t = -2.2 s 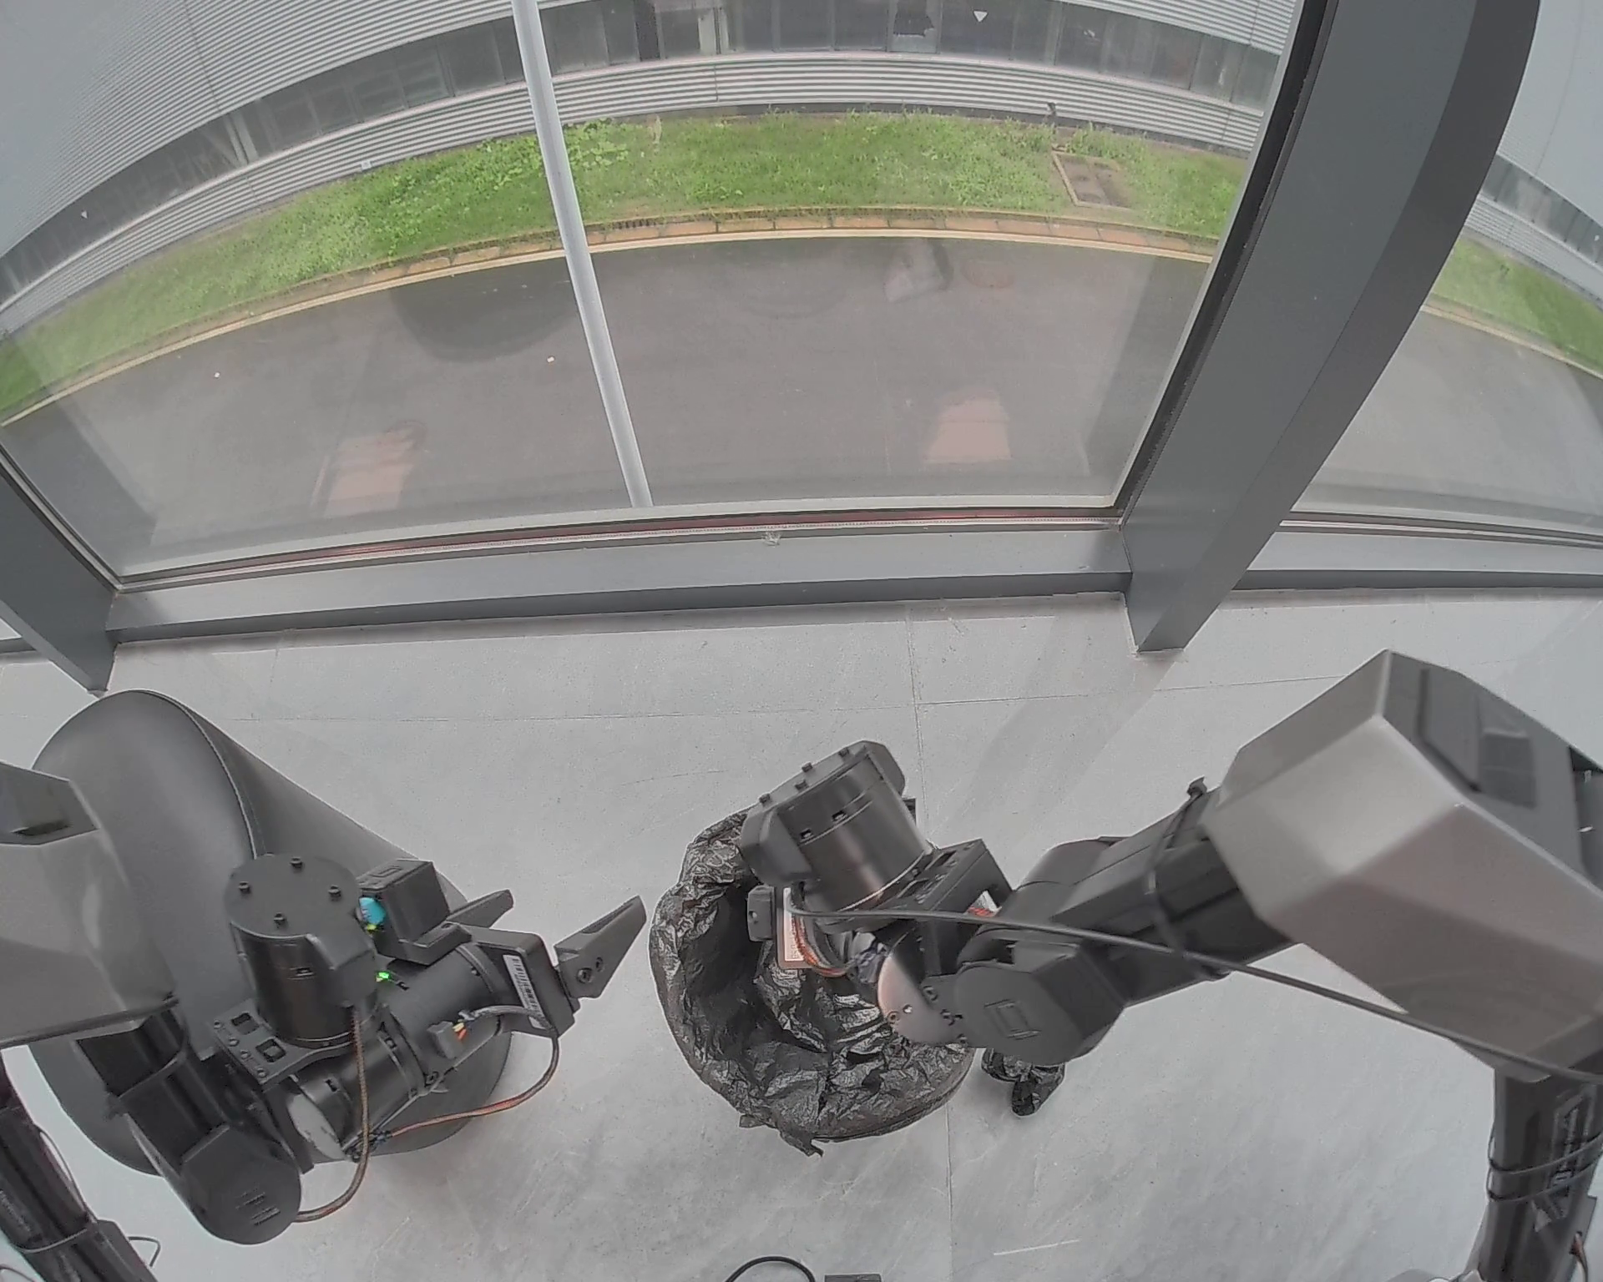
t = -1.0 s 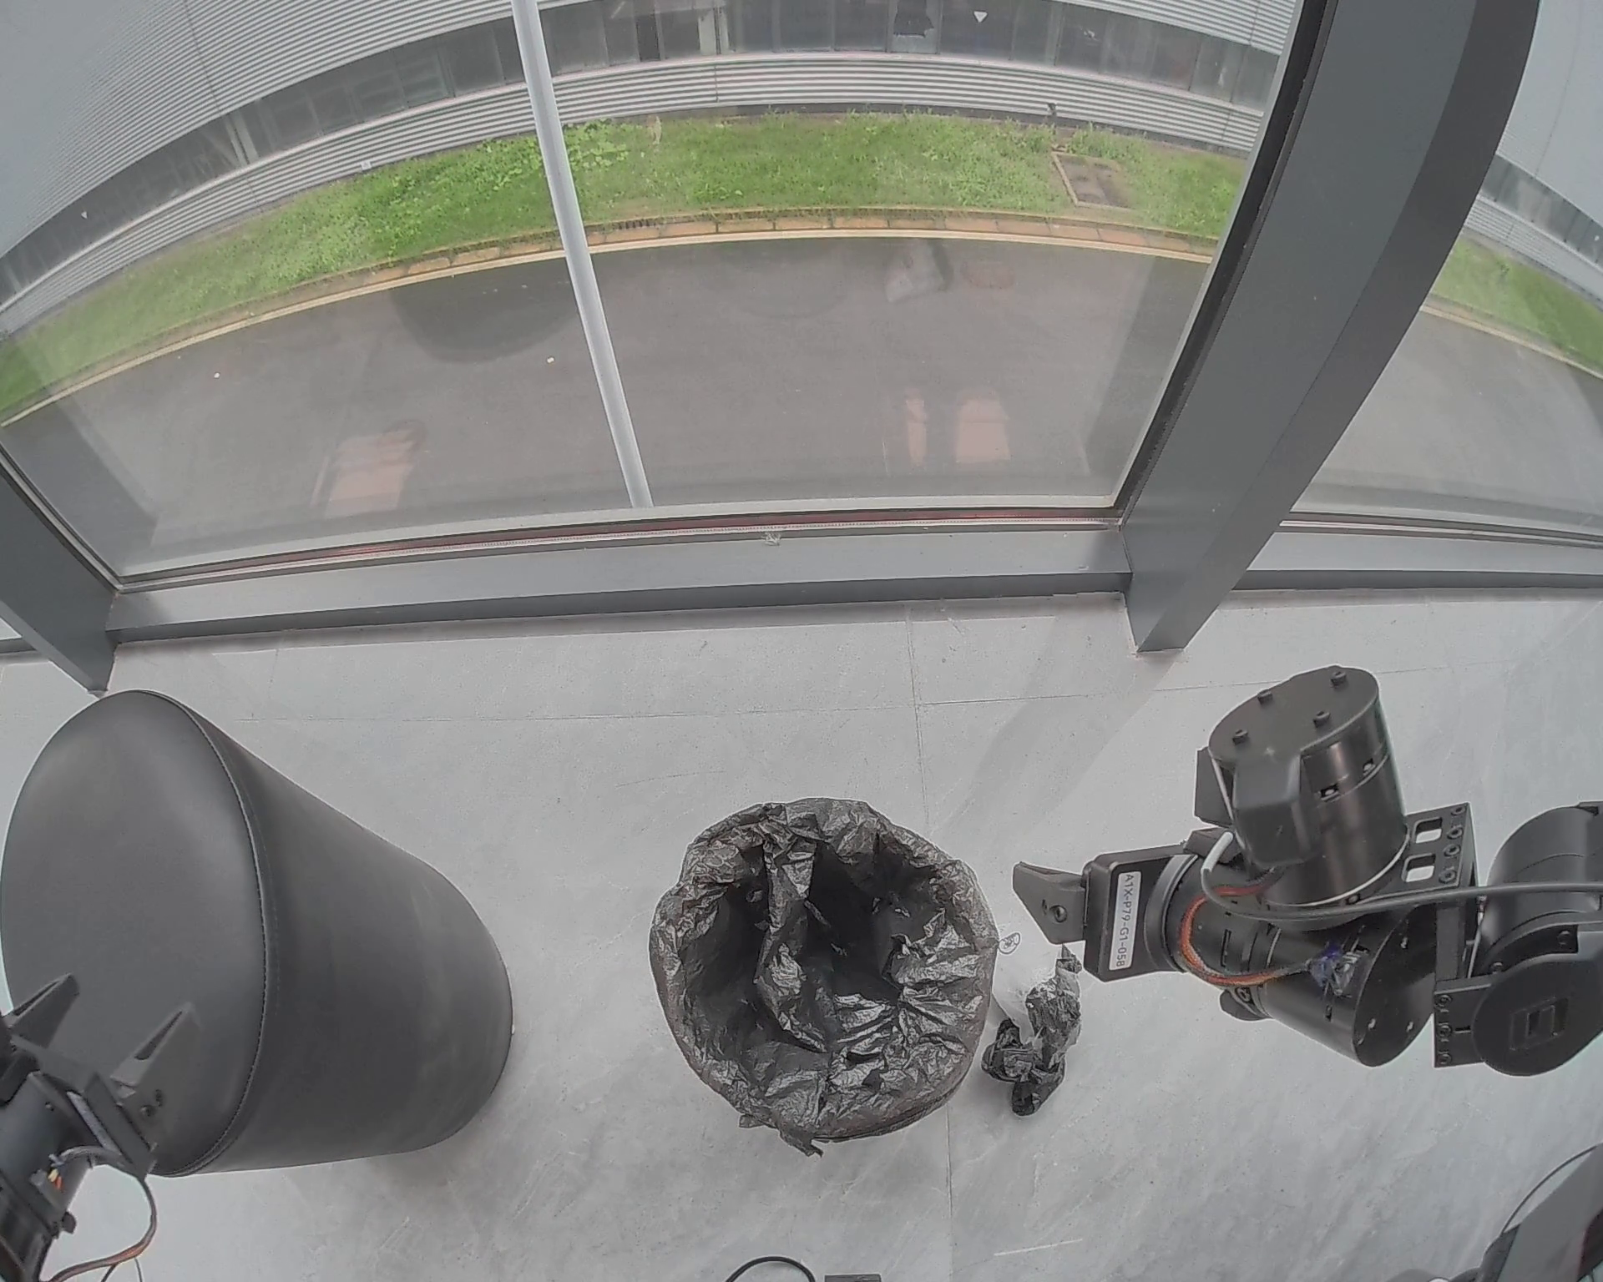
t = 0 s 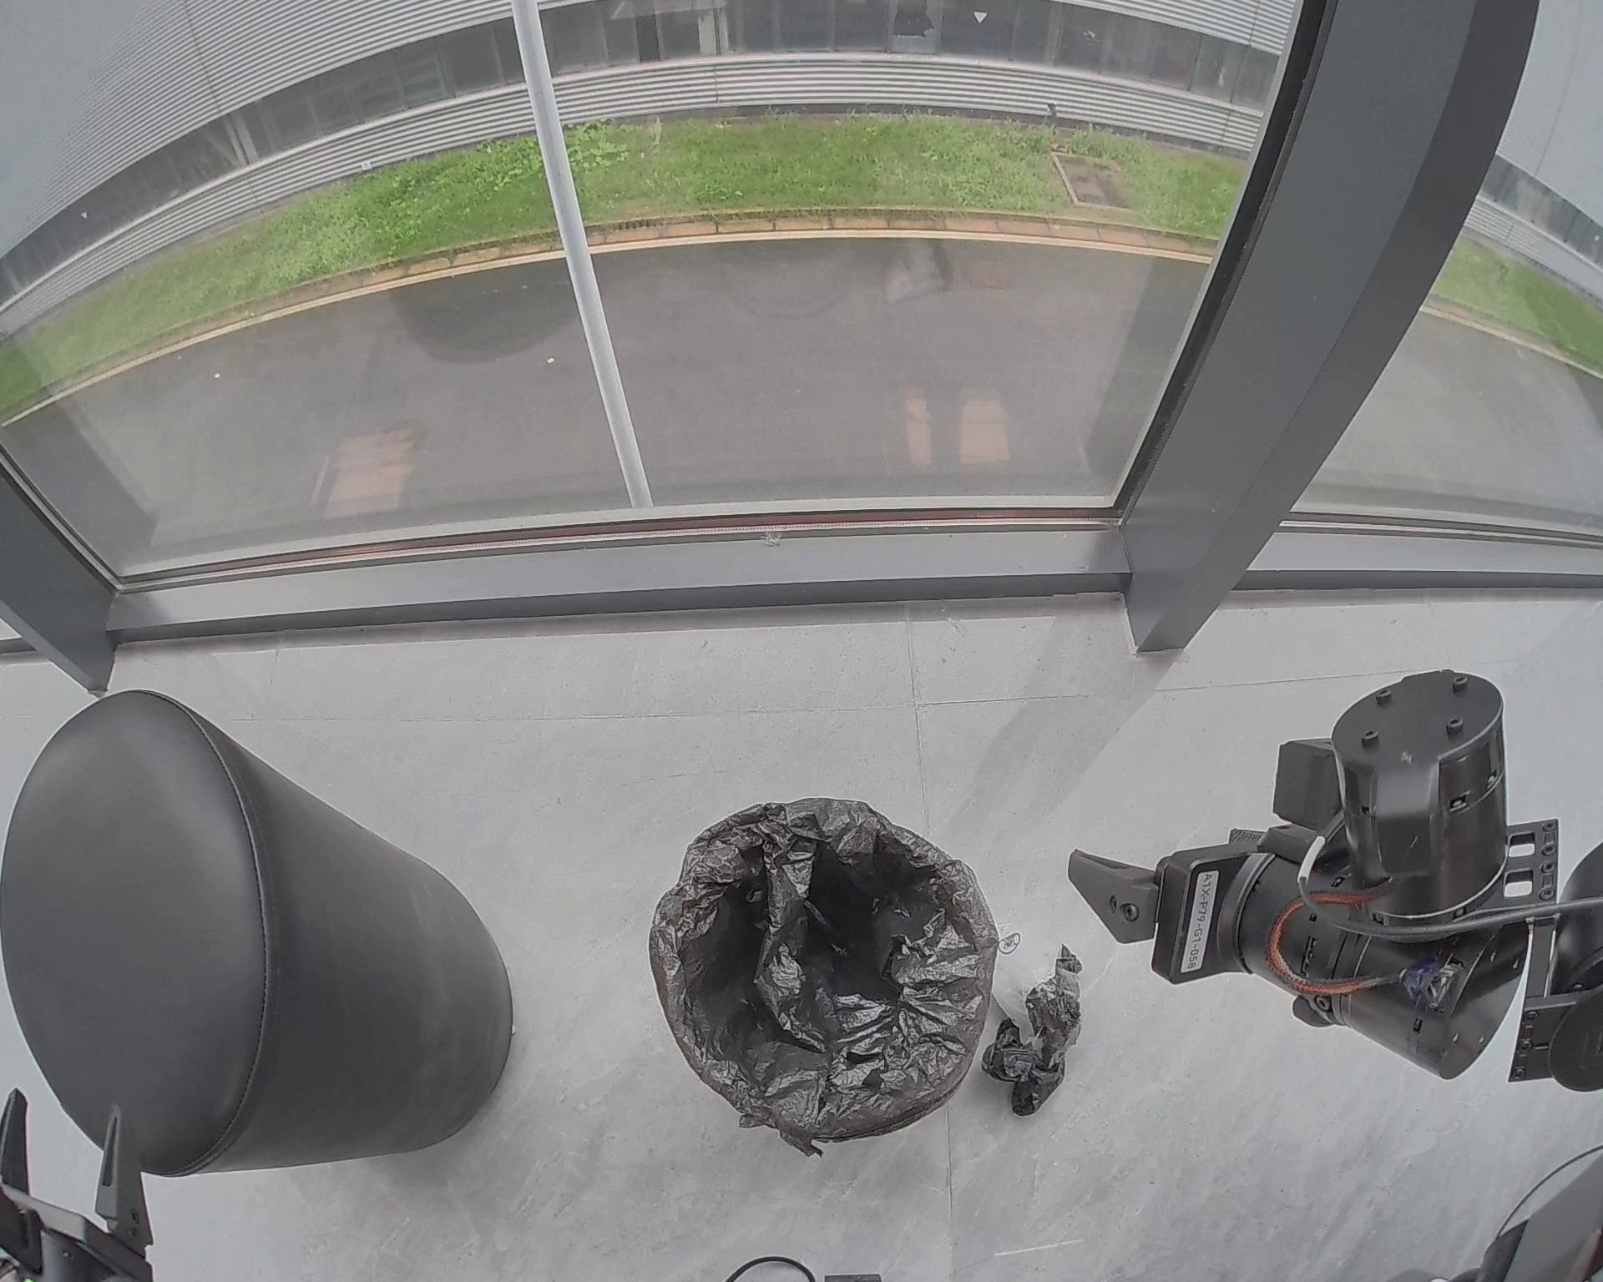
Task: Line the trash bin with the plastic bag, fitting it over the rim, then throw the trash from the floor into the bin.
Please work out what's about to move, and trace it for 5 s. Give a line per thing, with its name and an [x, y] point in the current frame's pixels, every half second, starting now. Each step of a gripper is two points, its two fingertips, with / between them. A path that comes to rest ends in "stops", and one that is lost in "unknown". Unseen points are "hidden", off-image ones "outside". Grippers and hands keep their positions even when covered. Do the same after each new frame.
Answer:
crumpled black plastic scrap: [1034, 1037] [1034, 1037] [1034, 1037] [1034, 1037] [1034, 1037] [1034, 1037] [1034, 1037] [1050, 1061] [1059, 1081] [1046, 1084] [1036, 1081]
white printed wrapper: [1019, 966] [1019, 966] [1019, 966] [1019, 966] [1019, 966] [1019, 966] [1019, 966] [1025, 995] [1026, 1018] [1017, 1018] [1008, 1013]
robot's left gripper: [29, 1097]/[125, 1113] [75, 1098]/[185, 1147] [89, 1101]/[202, 1160] stops
robot's right gripper: [1082, 855]/[1232, 838] [1095, 775]/[1238, 765] [1009, 743]/[1141, 733] [971, 748]/[1084, 731] [977, 786]/[1079, 765] [964, 809]/[1062, 785] [992, 991]/[1083, 956] [1033, 1120]/[1122, 1081] [1031, 1090]/[1121, 1060] [1002, 1067]/[1094, 1038] [1043, 1052]/[1049, 1050]

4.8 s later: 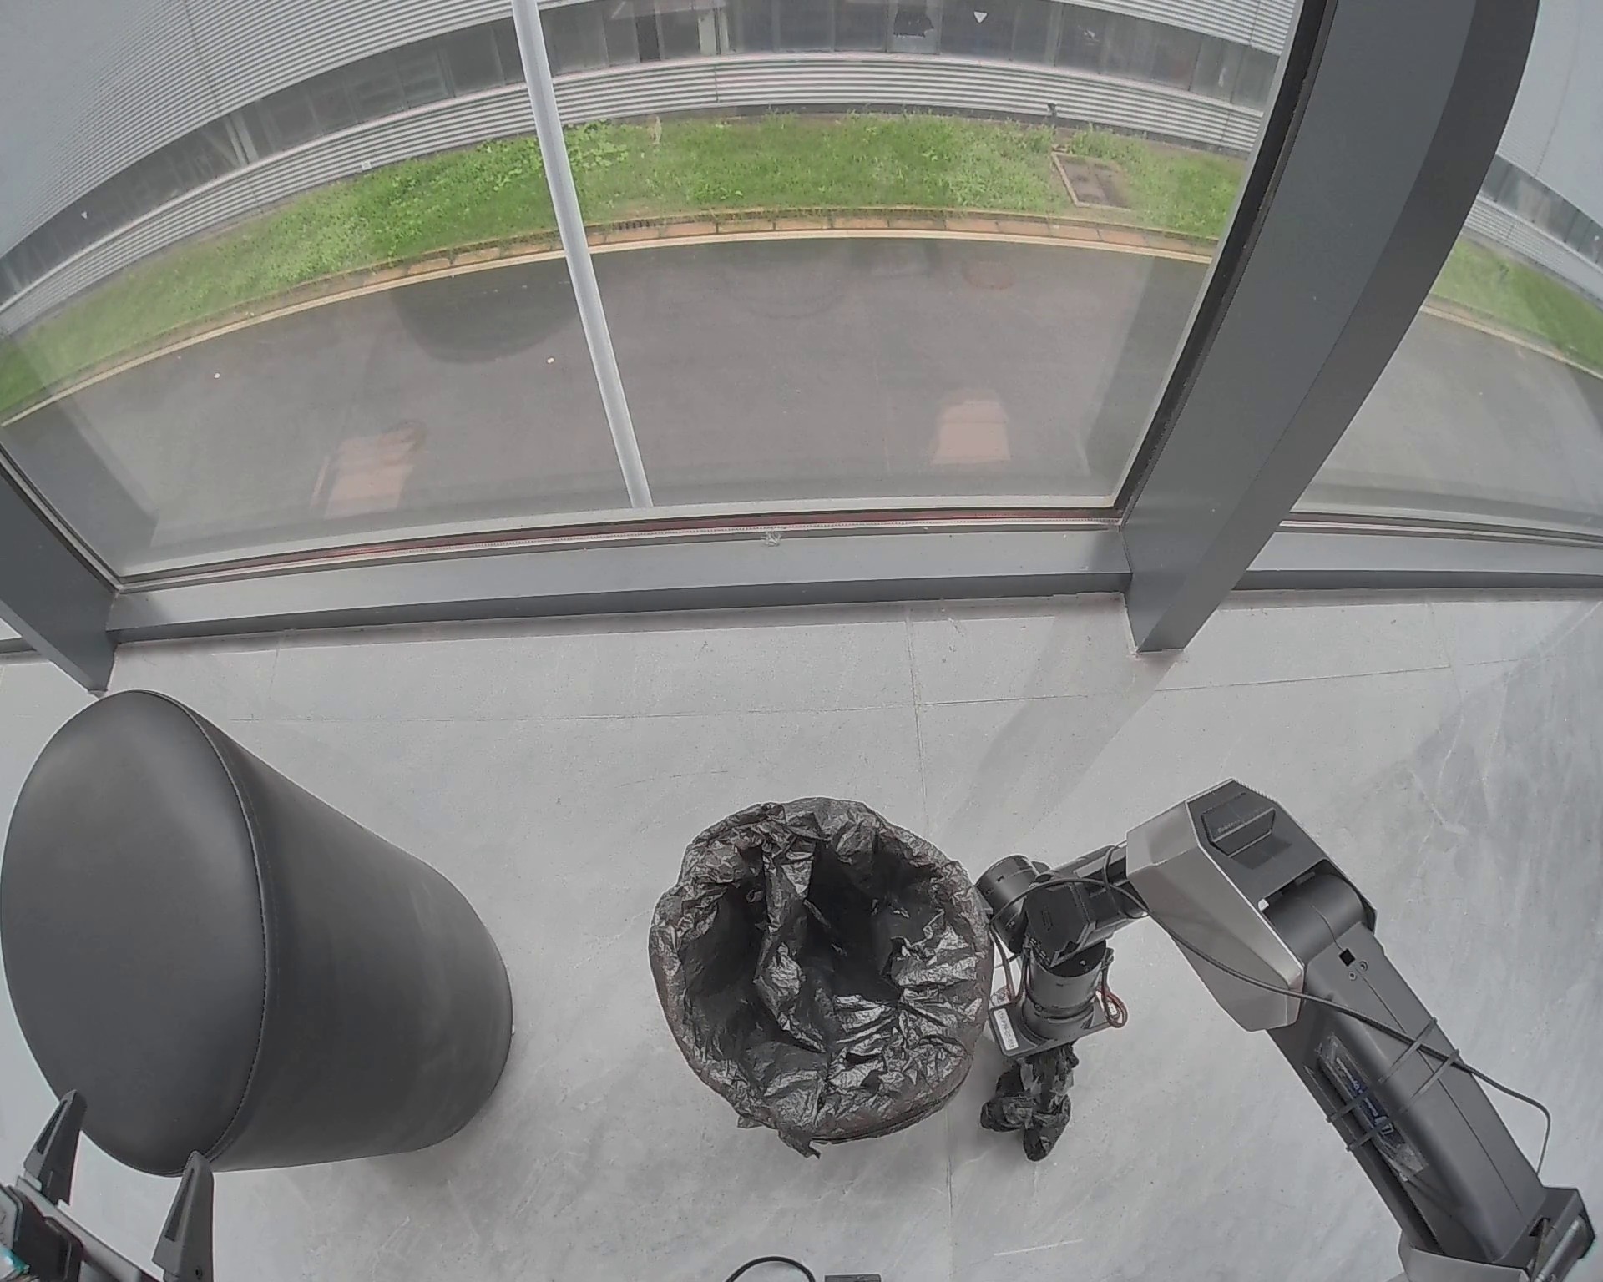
crumpled black plastic scrap: [1034, 1084] [1045, 1051] [1075, 952] [1085, 831] [1005, 798] [895, 861] [821, 947] [805, 992] [807, 1002] stops
white printed wrapper: [1009, 1017] [1013, 985] [1037, 882] [1029, 742] [912, 693] [773, 766] [694, 864] [703, 934] [717, 950] [728, 954] [754, 950]
robot's right gripper: [1030, 1056]/[1060, 1047] [1044, 1035]/[1051, 1032] [1086, 918]/[1093, 915] [1111, 770]/[1119, 766] [1003, 714]/[1012, 708] [881, 796]/[891, 787] [789, 869]/[797, 860] [786, 937]/[793, 928] [802, 957]/[809, 949] [803, 959]/[810, 951] [761, 1007]/[851, 903]

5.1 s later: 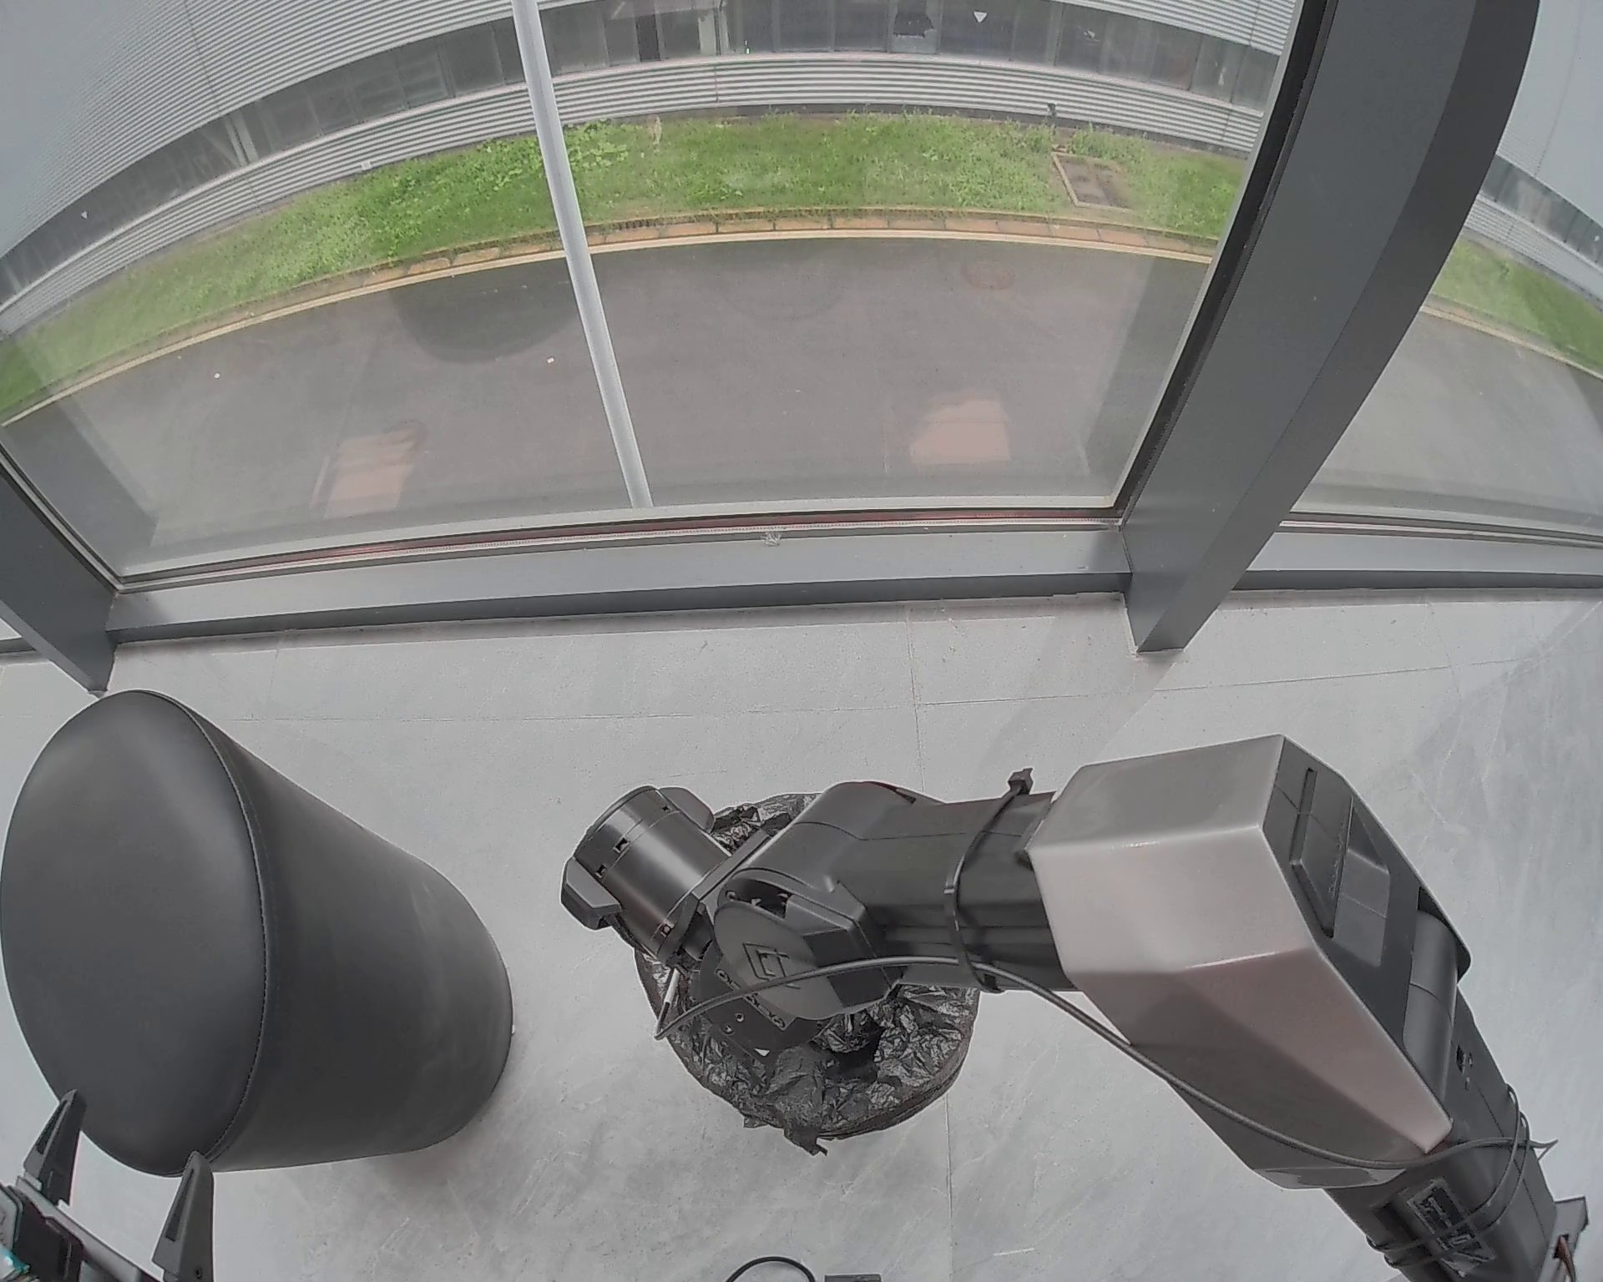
crumpled black plastic scrap: [819, 996] [819, 996] [819, 996] [819, 996] [824, 999] [831, 997] [839, 995] [849, 993] stops
white printed wrapper: [764, 947] [764, 947] [764, 947] [764, 947] [769, 949] [777, 949] [786, 949] [796, 949] stops
robot's right gripper: [759, 1009]/[853, 901] [757, 1007]/[851, 899] [795, 946]/[799, 942] [757, 921]/[761, 916] [773, 904]/[777, 900] [800, 915]/[803, 911] [810, 918]/[813, 914] [829, 930]/[833, 926] [848, 929]/[852, 927] [847, 935]/[851, 931] [805, 952]/[808, 948]

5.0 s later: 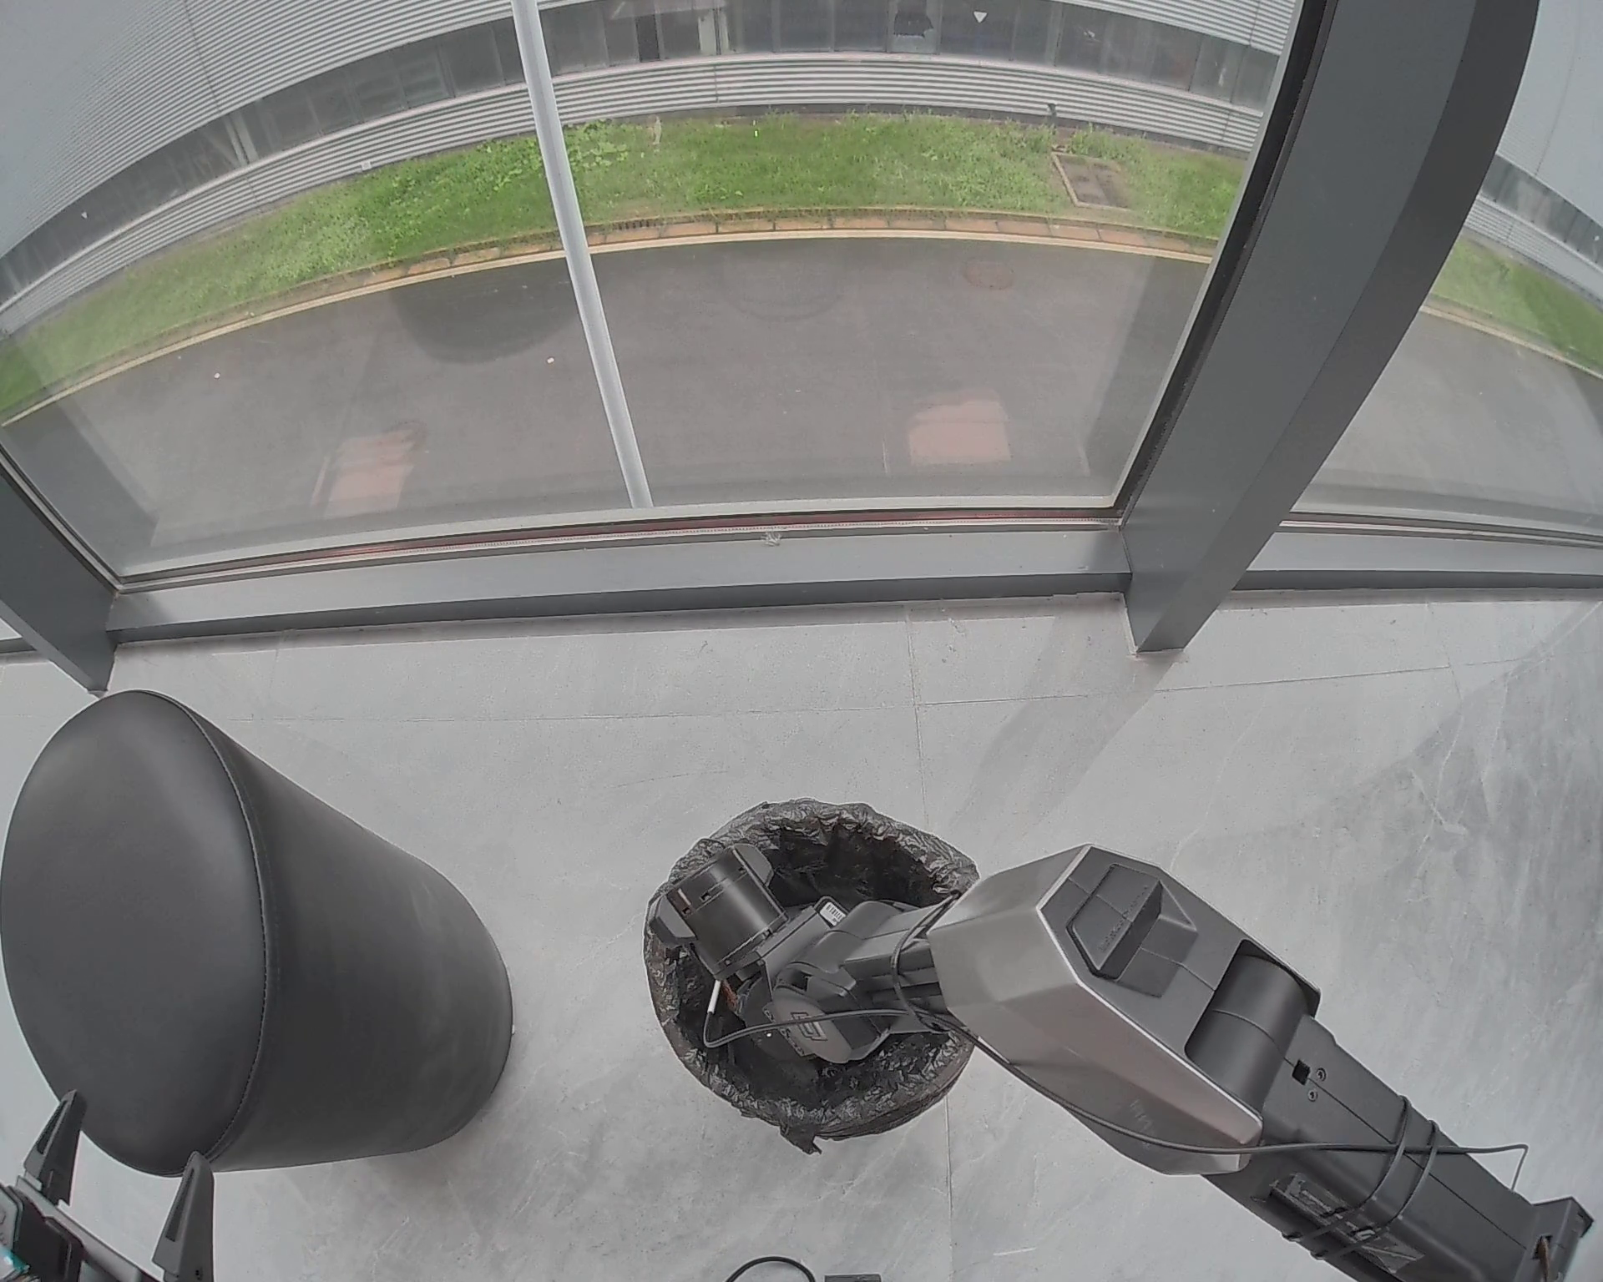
robot's right gripper: [805, 952]/[808, 948] [853, 978]/[856, 974] [865, 984]/[868, 981] [868, 988]/[871, 985] [855, 942]/[858, 939] [841, 925]/[845, 922] [837, 926]/[840, 922] [821, 897]/[825, 894] [831, 836]/[835, 832] [841, 735]/[845, 731] [925, 630]/[930, 624]

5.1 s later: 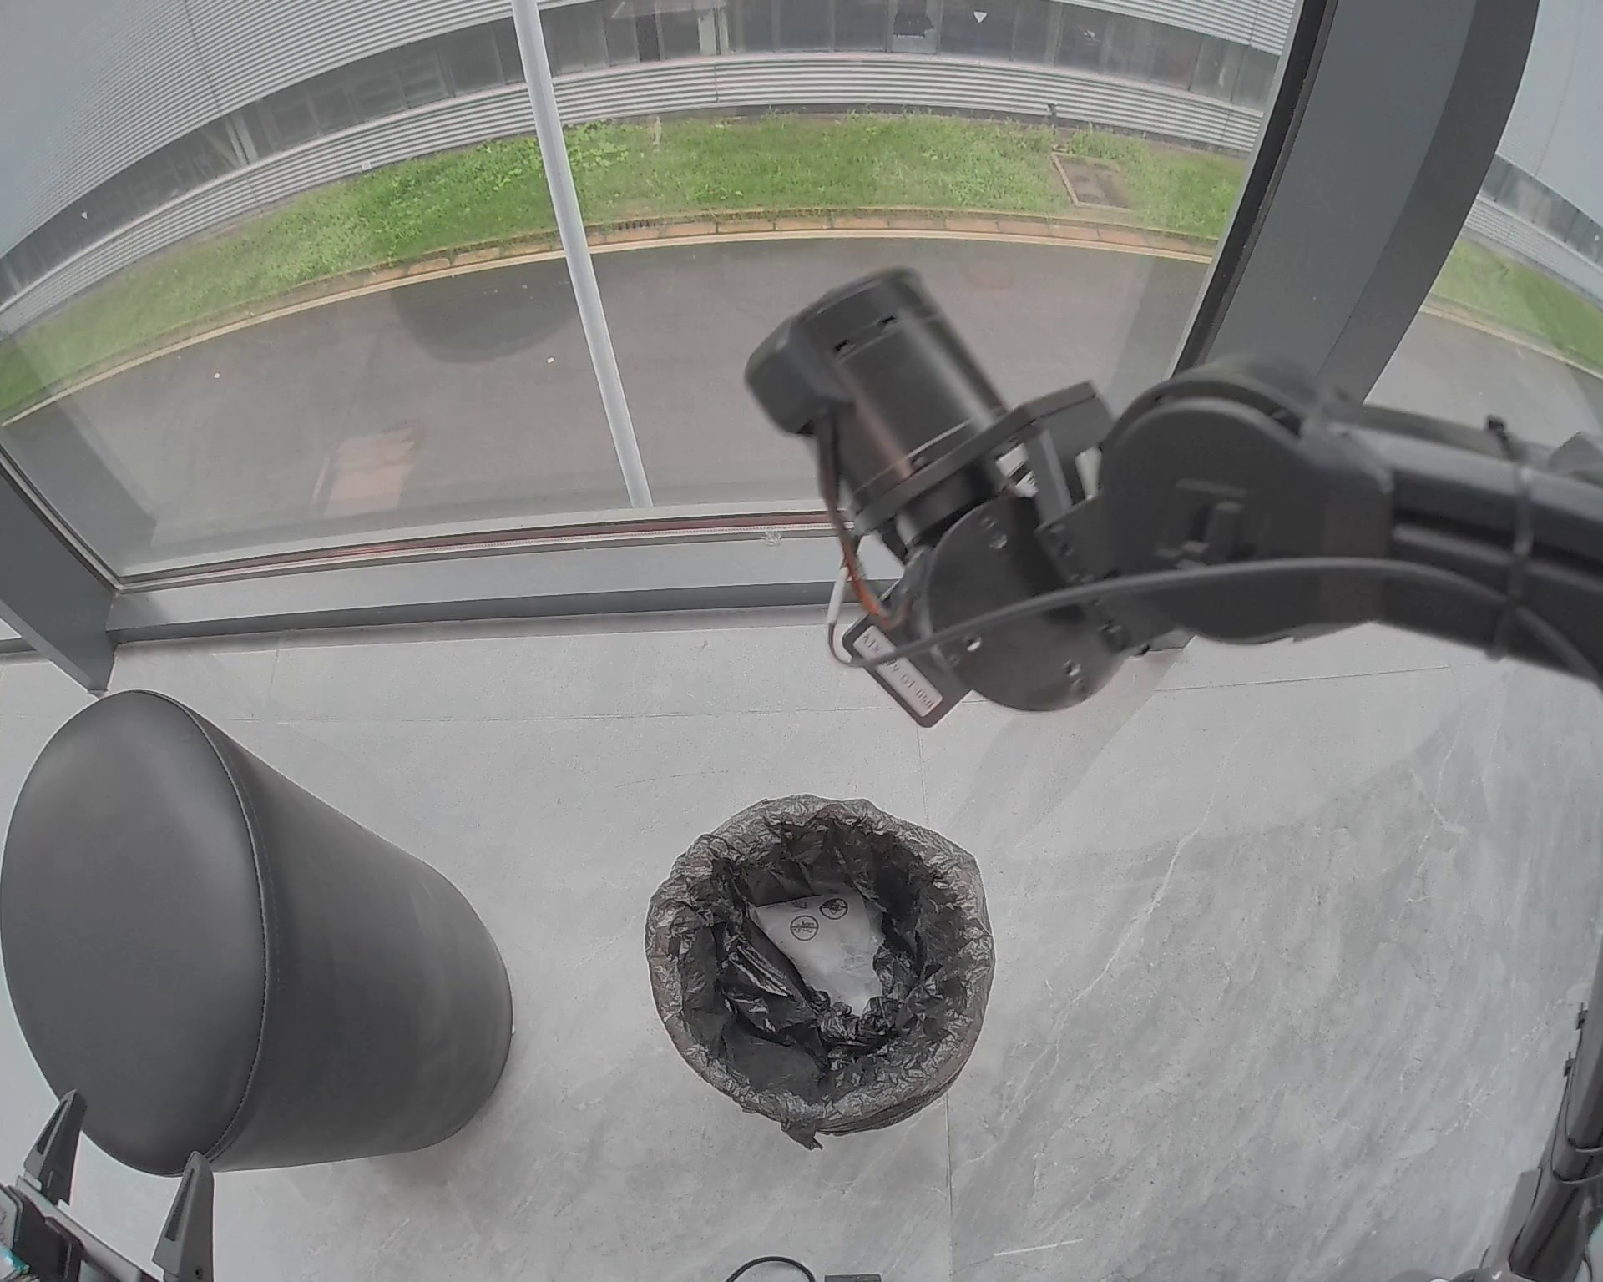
robot's right gripper: [956, 591]/[961, 586] [1309, 483]/[1314, 478] outside outside outside outside outside outside outside outside [1601, 1006]/outside

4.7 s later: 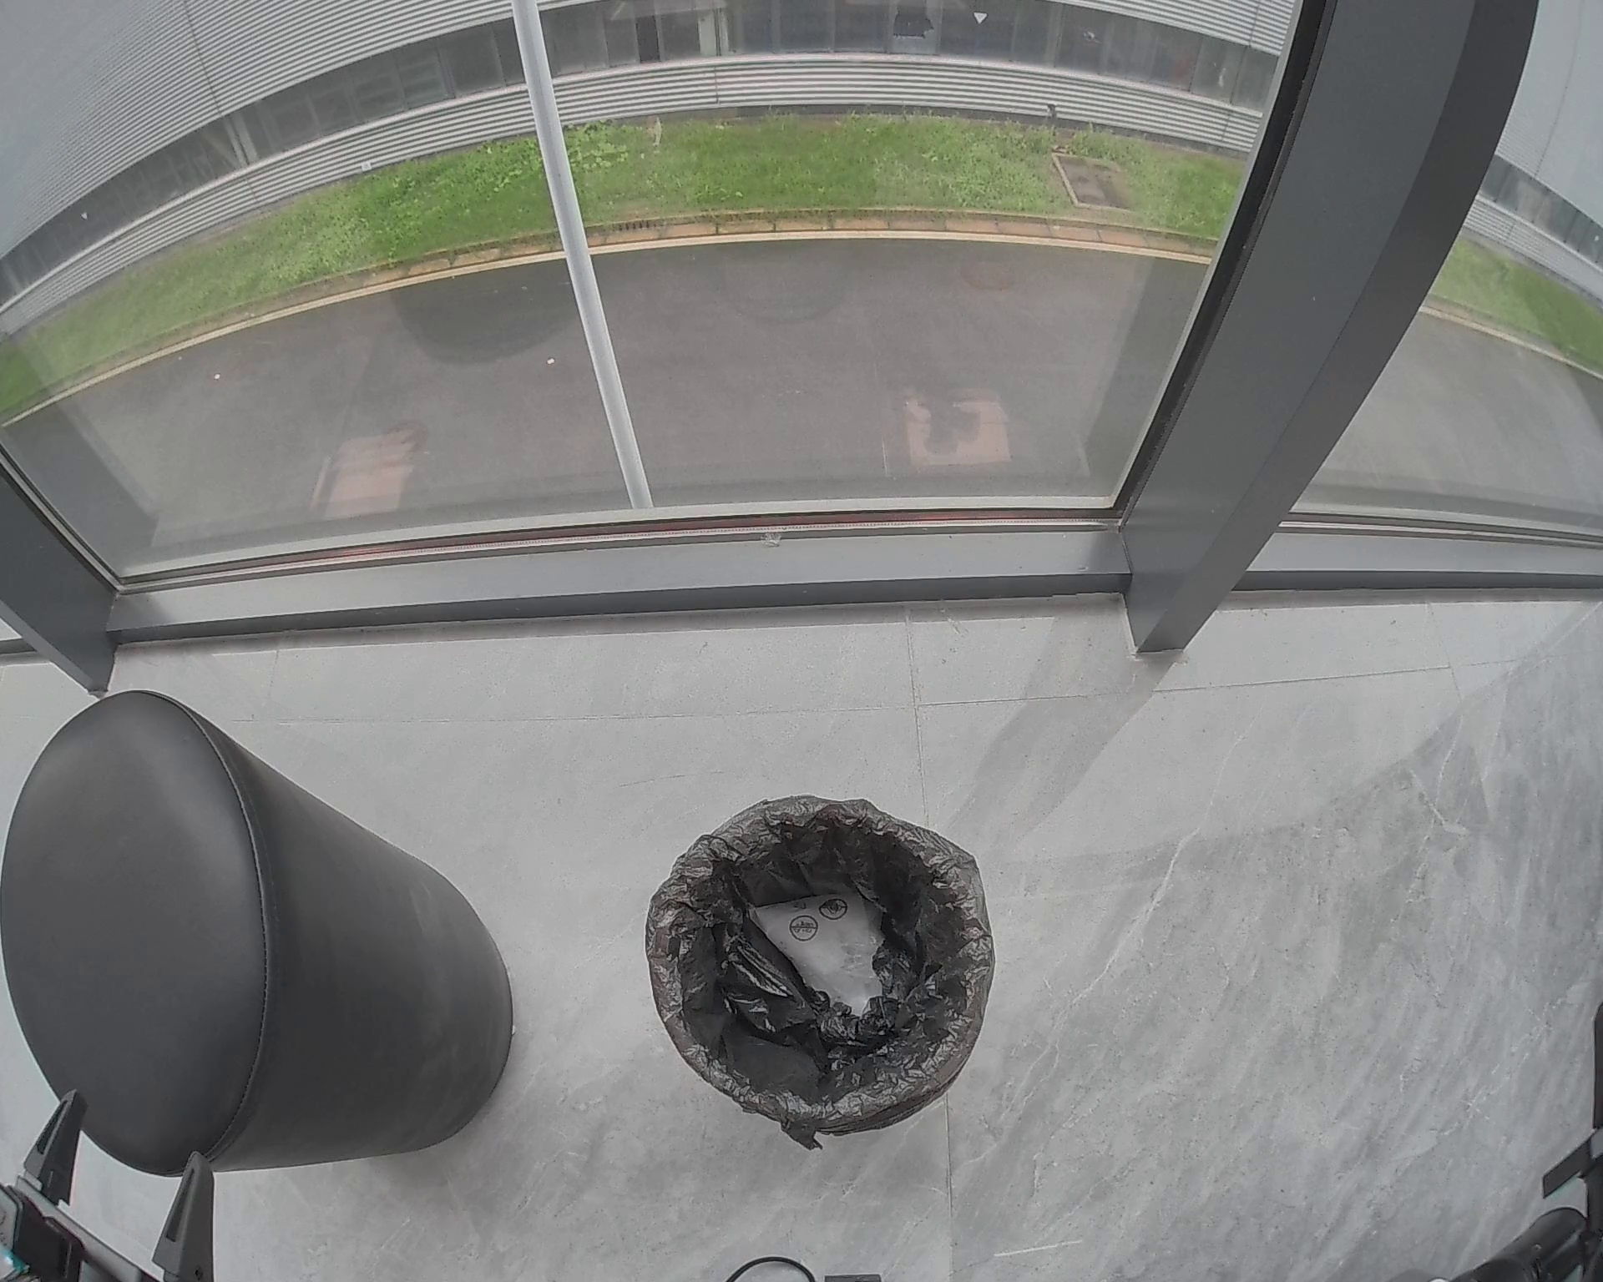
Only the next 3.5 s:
robot's right gripper: outside [1583, 1018]/[1587, 1015] [1574, 1025]/[1578, 1022] [1574, 1026]/[1578, 1022] [1569, 1029]/[1573, 1026] [1547, 1051]/[1551, 1047] [1550, 1048]/[1553, 1044] [1559, 1041]/[1563, 1037]

